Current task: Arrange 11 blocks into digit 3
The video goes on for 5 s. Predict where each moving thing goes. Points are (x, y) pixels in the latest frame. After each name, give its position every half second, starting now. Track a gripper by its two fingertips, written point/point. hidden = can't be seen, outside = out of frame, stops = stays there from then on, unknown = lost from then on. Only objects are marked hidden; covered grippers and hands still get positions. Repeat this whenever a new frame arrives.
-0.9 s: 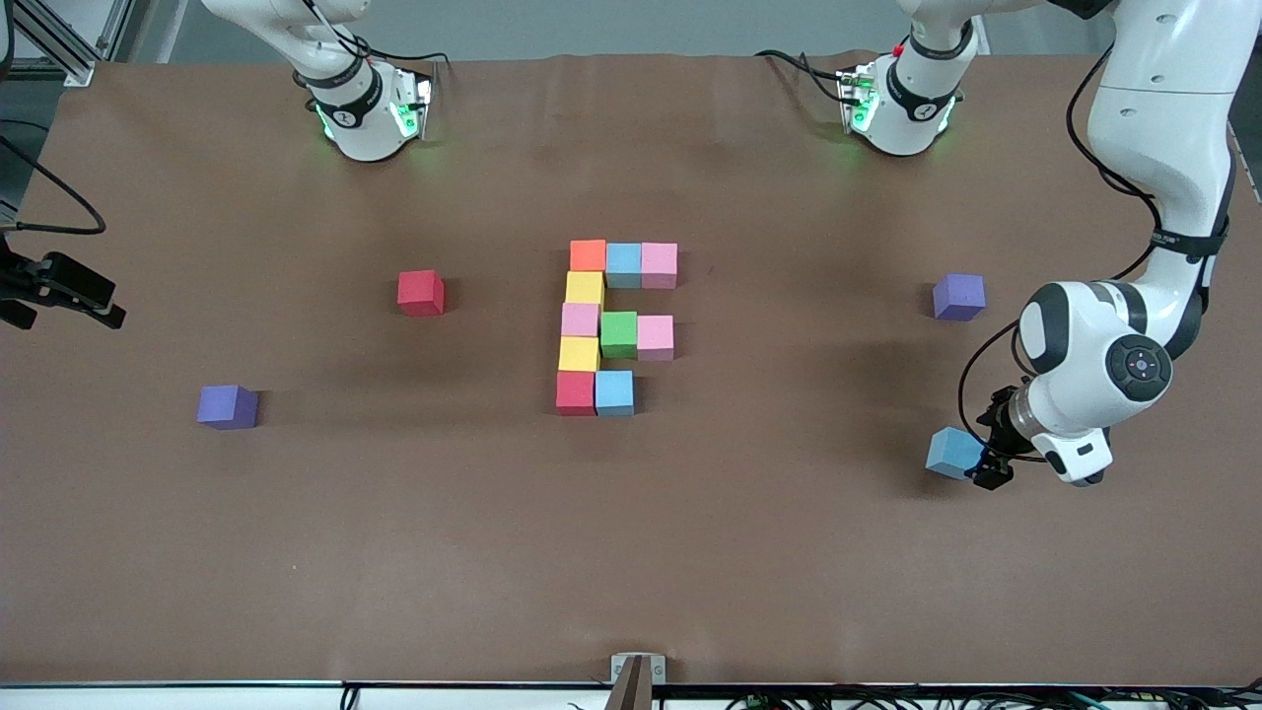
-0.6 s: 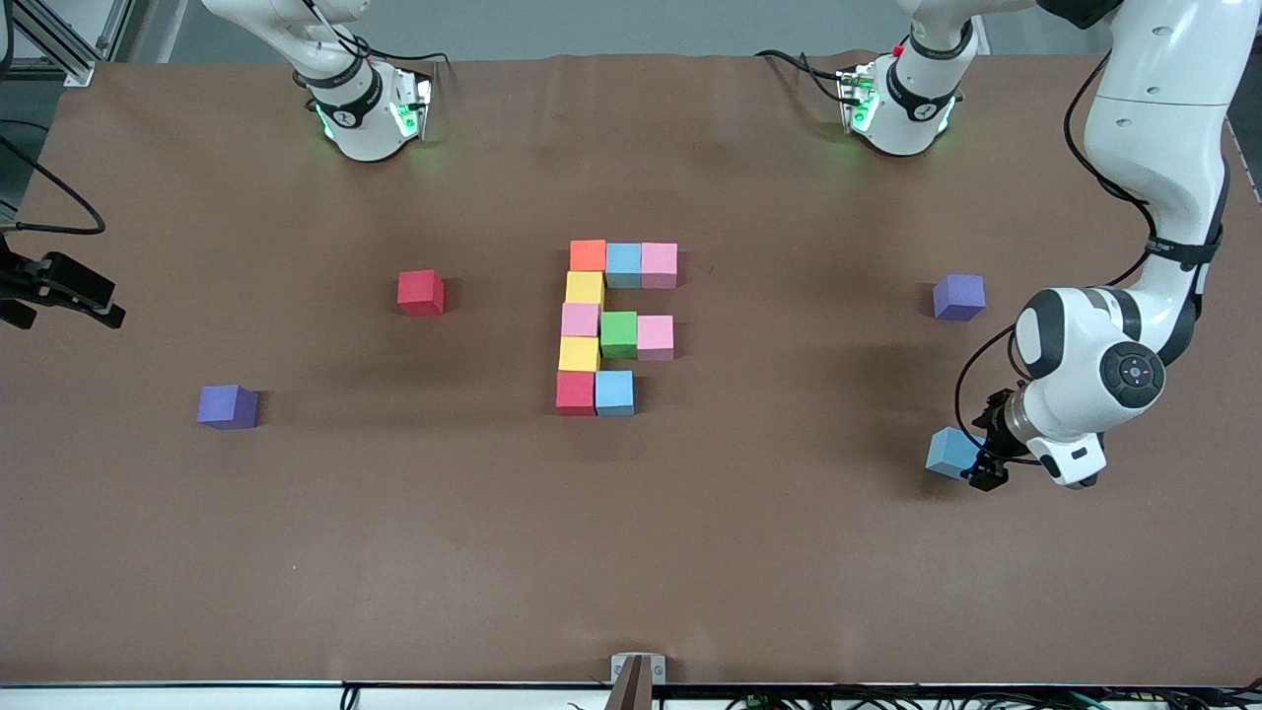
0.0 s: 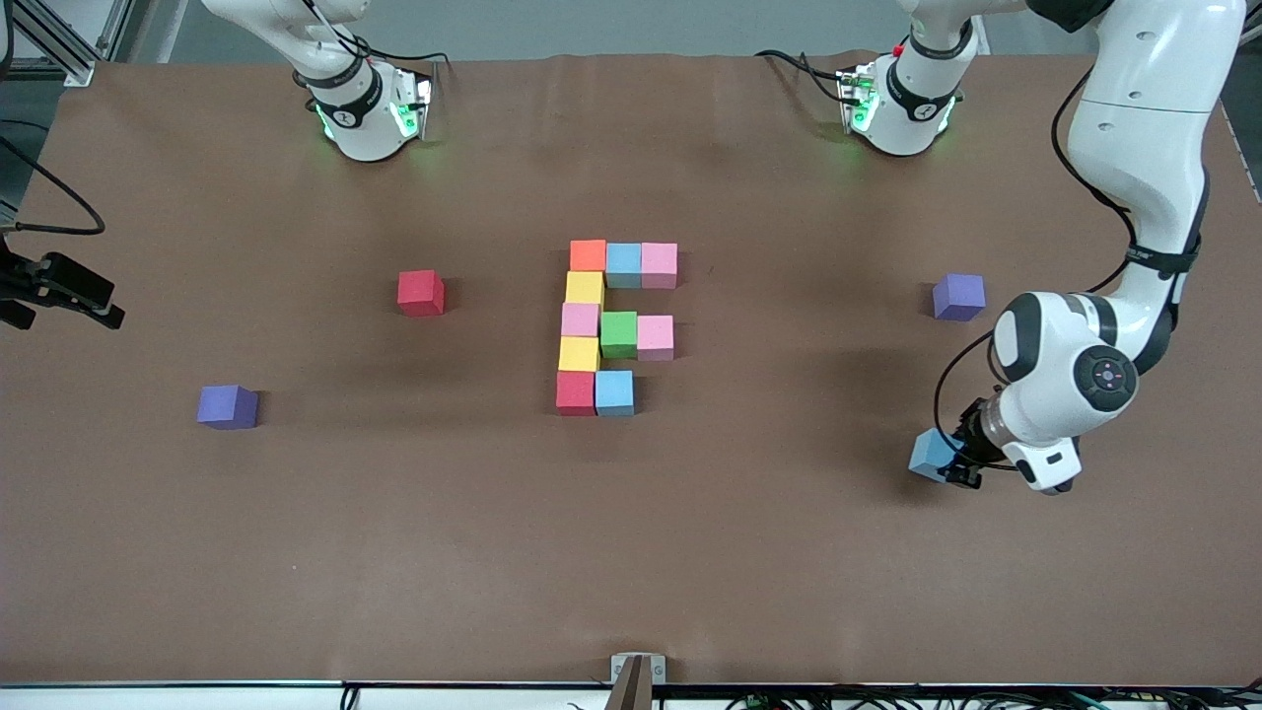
light blue block: (935, 456) (834, 449) (716, 412) (675, 393) (660, 394) stops
robot's left gripper: (946, 474)/(952, 446) (842, 468)/(844, 438) (722, 429)/(723, 399) (683, 403)/(682, 375) (666, 407)/(664, 379) (662, 407)/(660, 380) (659, 407)/(658, 379) (660, 410)/(659, 377) (655, 425)/(658, 373) (718, 414)/(738, 356) (855, 370)/(902, 316)

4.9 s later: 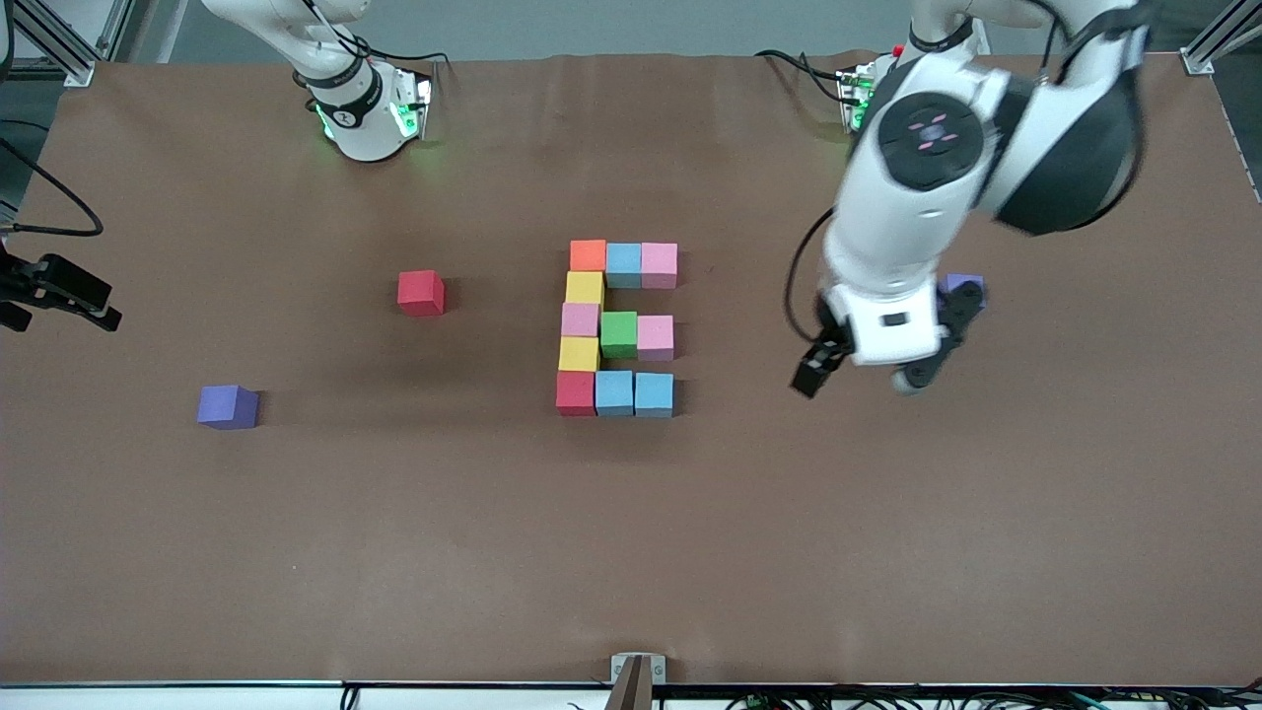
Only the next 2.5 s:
robot's left gripper: (805, 390)/(844, 335) (993, 317)/(1058, 272) (1065, 255)/(1147, 231) (1053, 233)/(1137, 219) (1046, 234)/(1130, 224) (1041, 231)/(1126, 224)

